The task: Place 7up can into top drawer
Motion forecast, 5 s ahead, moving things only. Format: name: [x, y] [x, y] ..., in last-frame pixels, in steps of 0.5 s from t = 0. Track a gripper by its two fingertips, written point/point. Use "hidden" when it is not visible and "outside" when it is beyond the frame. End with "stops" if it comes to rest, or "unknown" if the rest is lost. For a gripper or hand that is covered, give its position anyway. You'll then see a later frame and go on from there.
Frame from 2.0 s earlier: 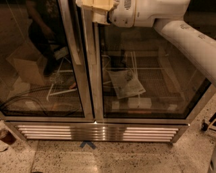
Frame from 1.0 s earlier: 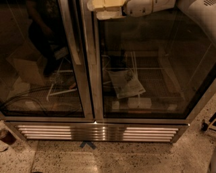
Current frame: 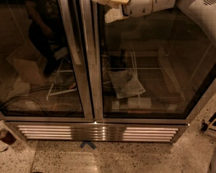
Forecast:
yellow-fingered robot gripper: [92, 0]/[106, 19] [91, 0]/[107, 19] [87, 0]/[108, 20] [81, 0]/[107, 20] [68, 1]/[103, 22] [53, 3]/[98, 25] [42, 6]/[95, 27] [35, 9]/[93, 29] [34, 11]/[92, 31] [33, 13]/[92, 32] [36, 17]/[94, 33]

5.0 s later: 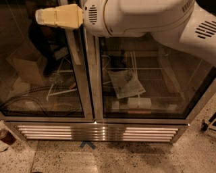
yellow-fingered robot gripper: [36, 17]/[94, 33] [43, 21]/[98, 34] [48, 25]/[101, 34] [48, 26]/[100, 34] [43, 25]/[97, 40] [35, 25]/[94, 47] [29, 28]/[92, 56] [27, 26]/[91, 56] [28, 26]/[92, 55] [32, 27]/[94, 53] [34, 27]/[94, 51]

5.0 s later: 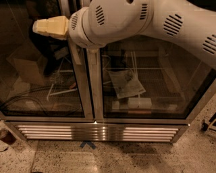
yellow-fingered robot gripper: [34, 27]/[94, 51] [31, 26]/[92, 53] [33, 22]/[92, 51] [36, 16]/[94, 49] [38, 7]/[91, 50] [39, 0]/[87, 53] [38, 0]/[81, 56] [46, 1]/[79, 62] [56, 0]/[83, 65] [57, 1]/[82, 66] [67, 4]/[85, 68]

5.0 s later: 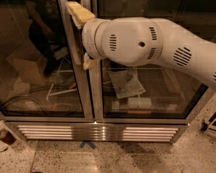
yellow-fingered robot gripper: [67, 4]/[85, 68] [80, 4]/[92, 68] [83, 4]/[91, 68] [80, 4]/[85, 68] [77, 3]/[80, 67] [86, 1]/[73, 62] [88, 0]/[71, 61] [93, 3]/[73, 62] [95, 2]/[68, 54] [95, 0]/[63, 47] [96, 0]/[63, 47]

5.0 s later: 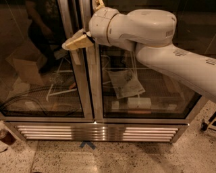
yellow-fingered robot gripper: [96, 0]/[63, 47] [99, 0]/[65, 46] [105, 0]/[70, 46] [110, 0]/[73, 45] [111, 0]/[72, 44] [112, 0]/[71, 42] [111, 0]/[69, 40] [110, 0]/[66, 38] [107, 0]/[65, 39] [104, 0]/[63, 40] [102, 0]/[61, 40]

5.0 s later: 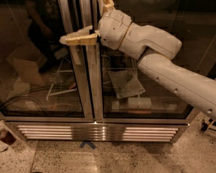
yellow-fingered robot gripper: [102, 0]/[61, 40] [103, 0]/[56, 34] [103, 0]/[52, 27] [101, 0]/[51, 27] [100, 1]/[50, 26] [99, 3]/[50, 26] [99, 3]/[51, 25] [95, 1]/[50, 25] [94, 0]/[52, 23] [94, 0]/[53, 22] [93, 0]/[62, 20]

